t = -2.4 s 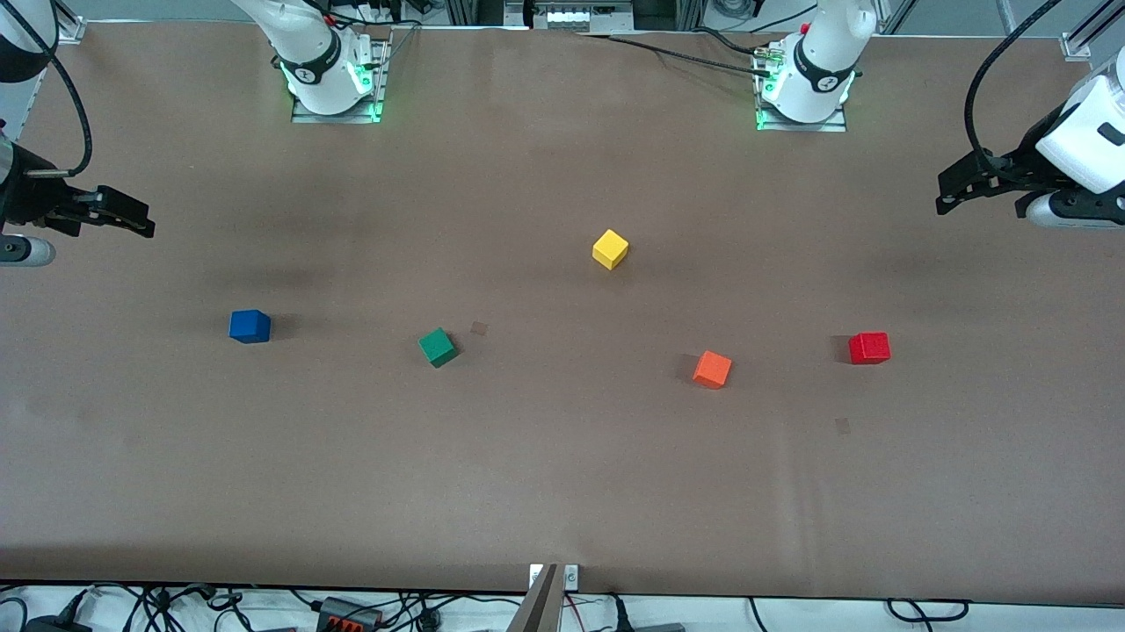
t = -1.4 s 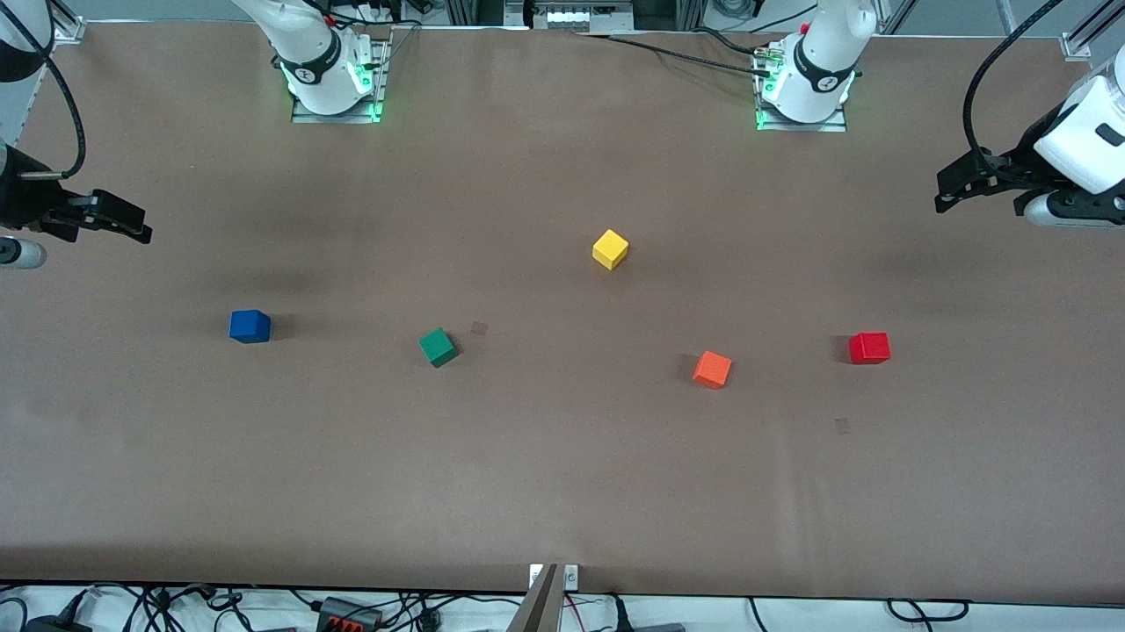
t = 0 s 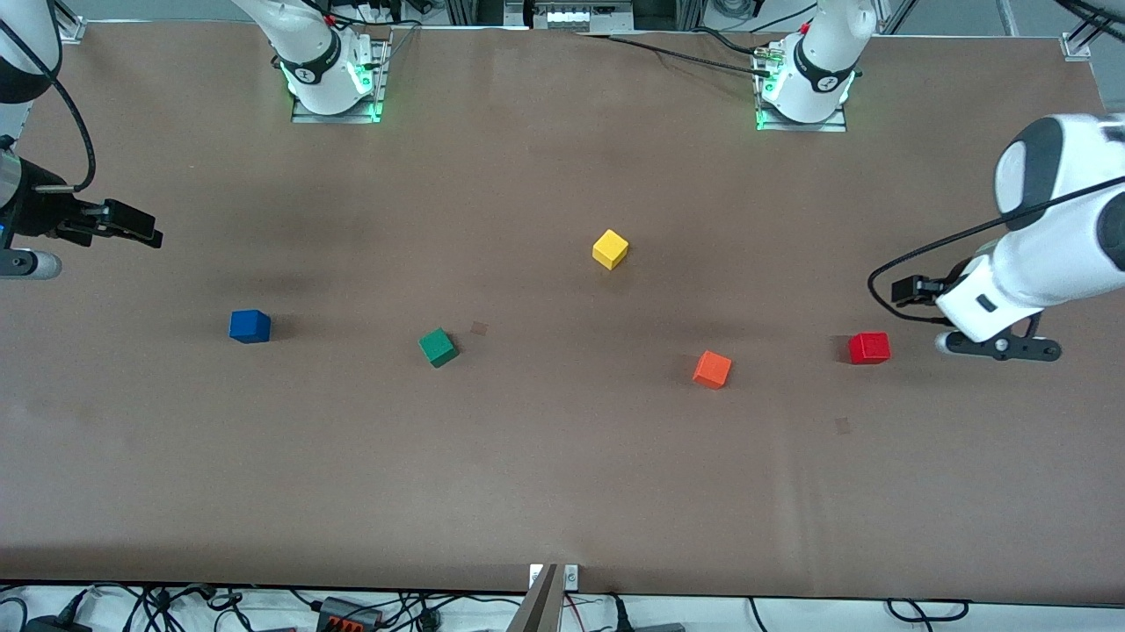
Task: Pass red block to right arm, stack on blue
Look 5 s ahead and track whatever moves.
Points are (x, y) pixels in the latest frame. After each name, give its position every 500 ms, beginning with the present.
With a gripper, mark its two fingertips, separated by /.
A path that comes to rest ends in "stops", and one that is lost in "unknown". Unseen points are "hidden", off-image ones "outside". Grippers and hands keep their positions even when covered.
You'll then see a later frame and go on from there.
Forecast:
red block: (868, 348) (868, 348) (868, 348) (868, 348) (871, 350) (874, 352) (877, 340) (818, 311) (741, 289) (676, 293) (610, 297)
robot's left gripper: (900, 300)/(962, 305) (872, 327)/(926, 331) (860, 346)/(909, 349) (858, 349)/(904, 350) (850, 350)/(891, 351) (855, 357)/(881, 359) (875, 341)/(905, 349) (794, 305)/(821, 320) (737, 265)/(747, 299) (669, 252)/(661, 290) (605, 280)/(603, 320)
robot's right gripper: (93, 240)/(156, 241) (133, 264)/(194, 263) (211, 274)/(261, 269) (307, 281)/(349, 272) (392, 277)/(418, 269) (434, 303)/(436, 294) (471, 302)/(471, 290) (508, 292)/(510, 278) stops

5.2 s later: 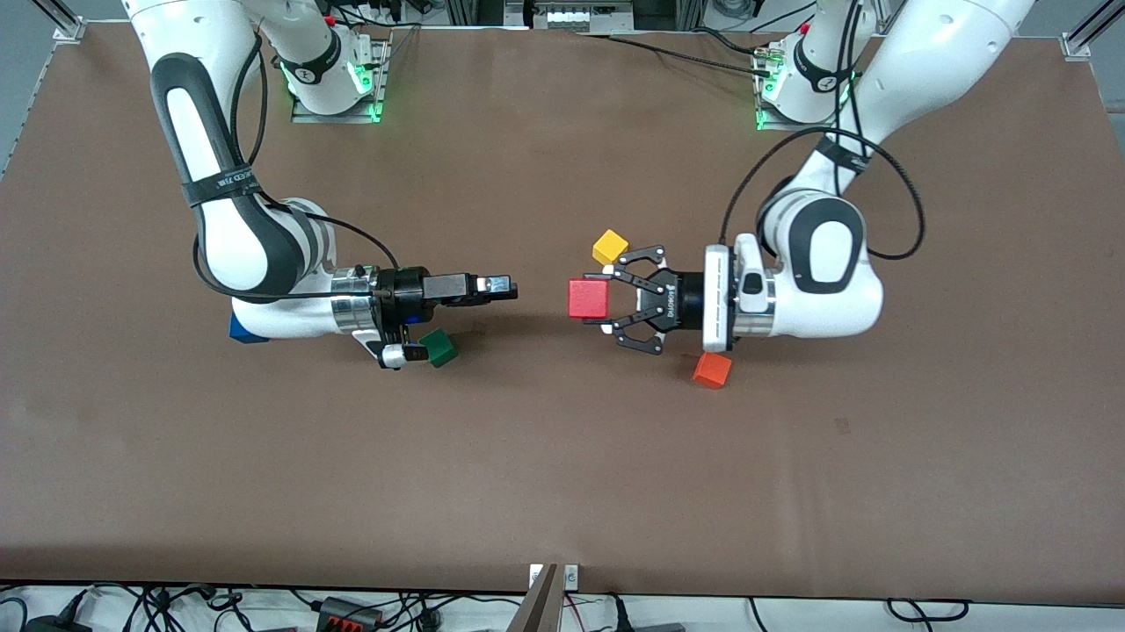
red block: (589, 298) (555, 291) (541, 284) (536, 283) (534, 283) (534, 283) (532, 283) (530, 283) (477, 292) (403, 304) (285, 310)
robot's left gripper: (583, 280)/(583, 319) (551, 274)/(552, 313) (537, 269)/(538, 306) (532, 267)/(532, 303) (530, 266)/(531, 303) (531, 267)/(532, 304) (532, 265)/(534, 307) (553, 265)/(556, 327) (647, 246)/(634, 309) (707, 224)/(694, 285) (774, 227)/(790, 283)
robot's right gripper: (517, 289)/(511, 283) (527, 286)/(522, 280) (540, 285)/(537, 279) (546, 286)/(545, 283) (545, 287)/(545, 285) (548, 286)/(549, 285) (549, 285)/(550, 284) (547, 284)/(549, 282) (509, 293)/(517, 289) (397, 310)/(414, 304) (269, 315)/(295, 308)

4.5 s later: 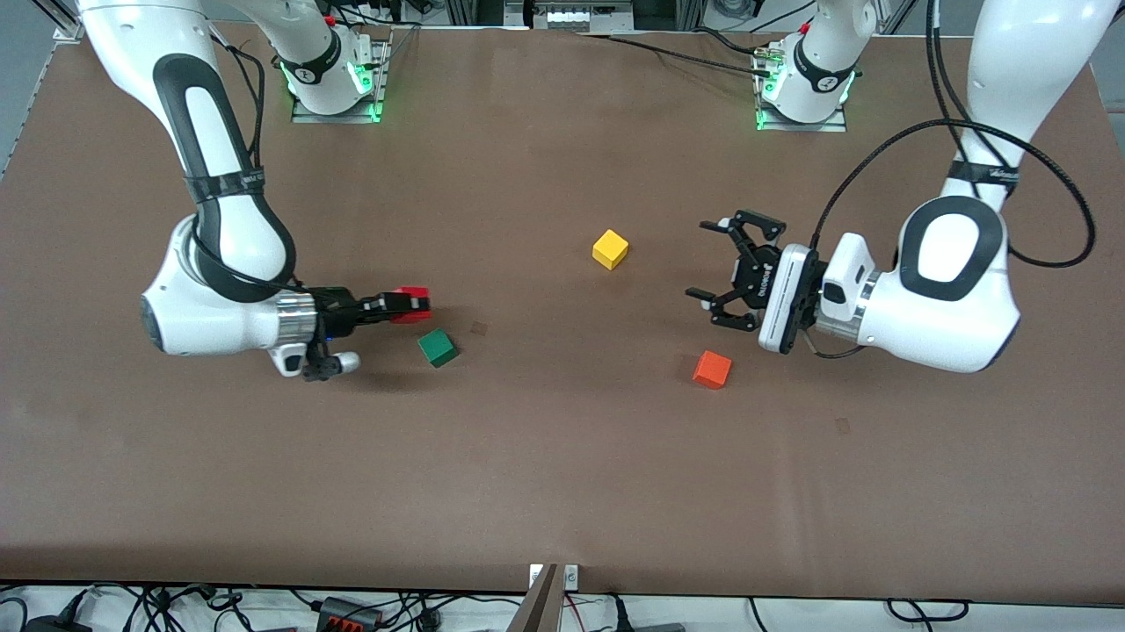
red block: (411, 304) (289, 309) (241, 323) stops
robot's left gripper: (702, 225)/(688, 286) (772, 225)/(785, 282) (828, 257)/(859, 309) (874, 275)/(915, 326) (904, 278)/(971, 304) (927, 245)/(1001, 256) (947, 240)/(1021, 249) stops
robot's right gripper: (406, 310)/(423, 303) (275, 314)/(301, 307) (229, 327)/(258, 323) (227, 322)/(256, 317) (219, 319)/(248, 315) (220, 321)/(248, 317) (220, 320)/(249, 318) (221, 321)/(249, 319) (222, 321)/(250, 319) (220, 321)/(254, 319) (207, 322)/(256, 321)

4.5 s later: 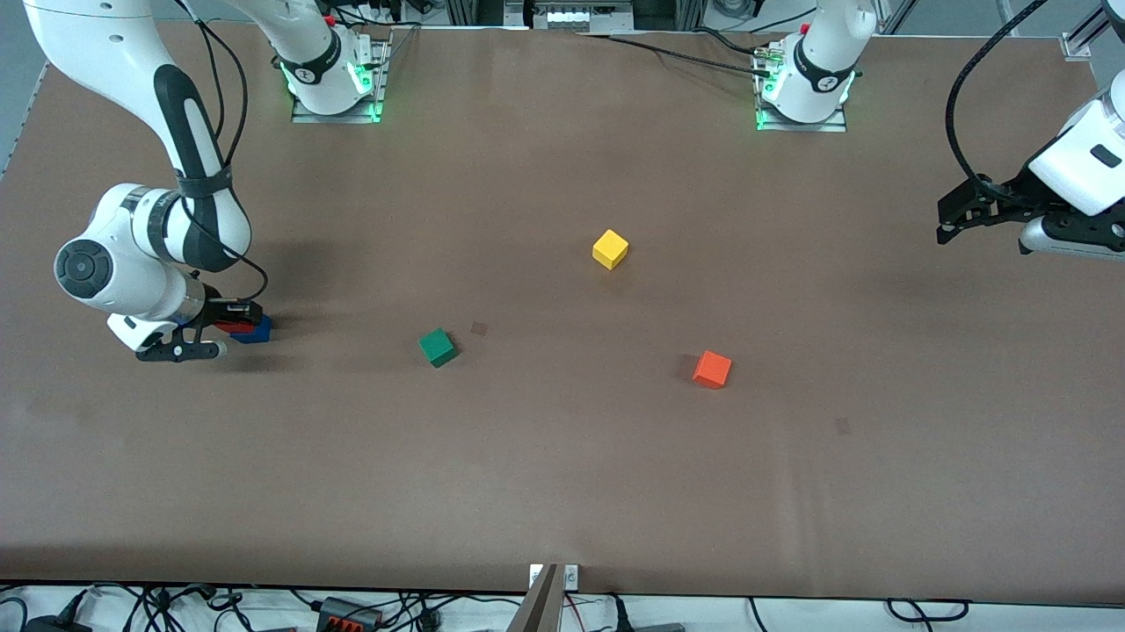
robot's right gripper: (221, 321)/(253, 320) (208, 322)/(257, 321) (169, 318)/(223, 316) (119, 300)/(180, 302) (85, 286)/(150, 287) (65, 285)/(130, 285) (61, 276)/(127, 279) (75, 249)/(140, 252) stops

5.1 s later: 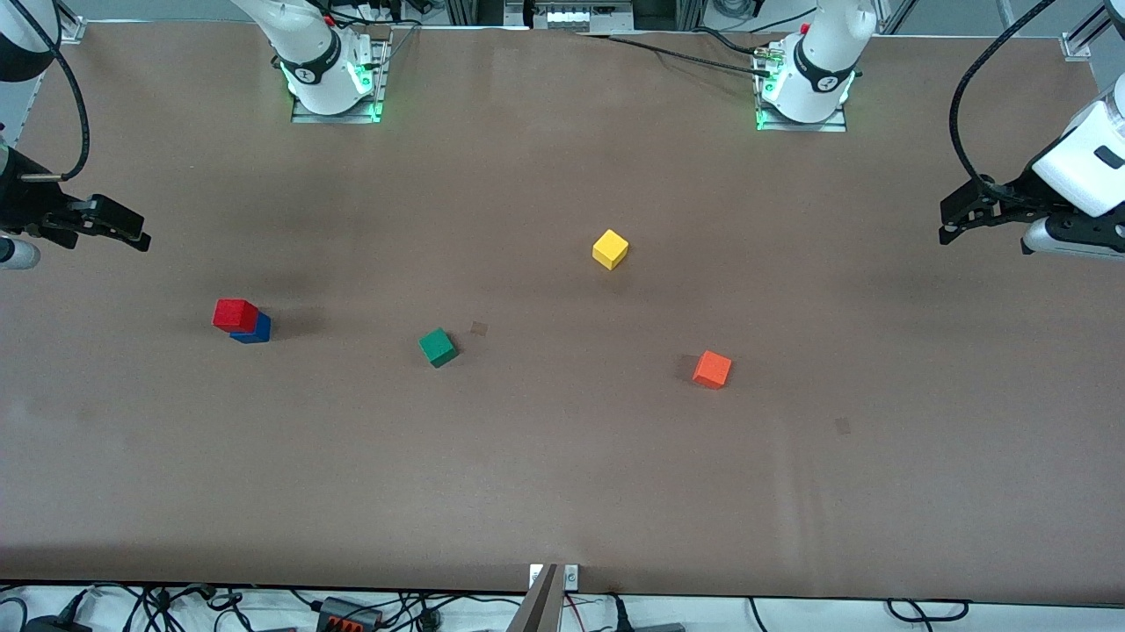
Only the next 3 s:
robot's right gripper: (77, 242)/(144, 245) (80, 243)/(147, 245) (84, 236)/(150, 238) (84, 231)/(150, 233) (87, 220)/(153, 222) stops

